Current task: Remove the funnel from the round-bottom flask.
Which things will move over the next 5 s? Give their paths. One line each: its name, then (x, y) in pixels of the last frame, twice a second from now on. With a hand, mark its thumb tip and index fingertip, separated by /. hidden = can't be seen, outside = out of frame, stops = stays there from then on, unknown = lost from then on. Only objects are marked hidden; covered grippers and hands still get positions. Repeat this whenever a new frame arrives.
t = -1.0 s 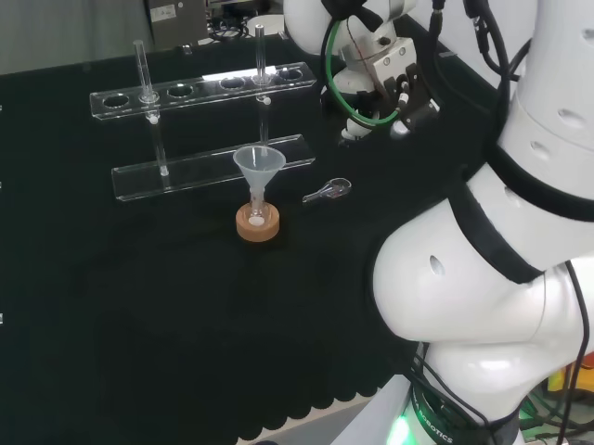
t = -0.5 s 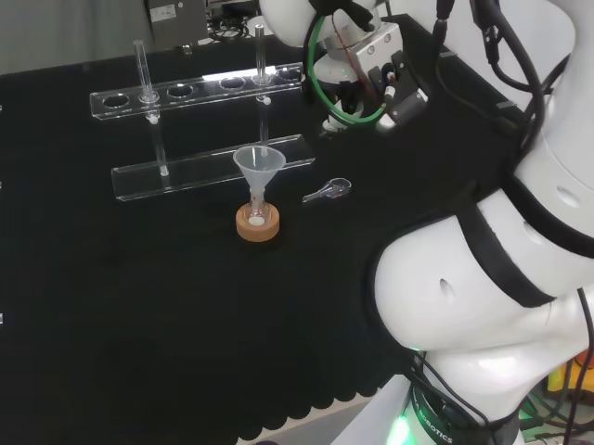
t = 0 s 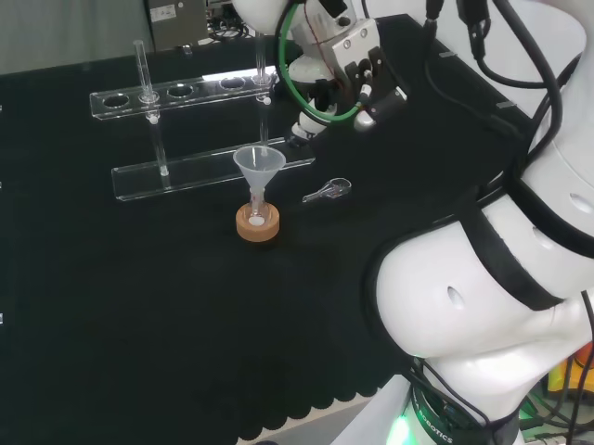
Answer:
translucent plastic funnel: (259, 170) (259, 170) (259, 170) (259, 170) (259, 170) (259, 170) (259, 170) (259, 170) (259, 170) (256, 167) (252, 151)
five-fingered robot hand: (291, 143)/(278, 93) (259, 152)/(251, 99) (245, 162)/(232, 108) (251, 169)/(234, 116) (256, 175)/(235, 124) (261, 181)/(237, 131) (261, 184)/(237, 135) (259, 185)/(234, 140) (257, 185)/(239, 151) (254, 183)/(239, 147) (252, 170)/(235, 132)

